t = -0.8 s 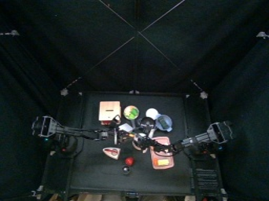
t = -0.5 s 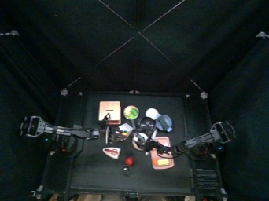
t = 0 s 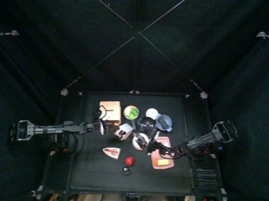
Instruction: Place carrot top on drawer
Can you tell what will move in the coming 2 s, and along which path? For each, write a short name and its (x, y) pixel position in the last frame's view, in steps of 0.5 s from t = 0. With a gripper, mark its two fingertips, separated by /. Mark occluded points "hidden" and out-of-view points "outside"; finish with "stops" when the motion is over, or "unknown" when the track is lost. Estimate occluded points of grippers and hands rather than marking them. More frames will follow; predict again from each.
carrot top: (116, 124) (109, 118) (106, 114) stops
robot's left gripper: (117, 123)/(119, 127) (110, 114)/(114, 118) (105, 111)/(110, 114) stops

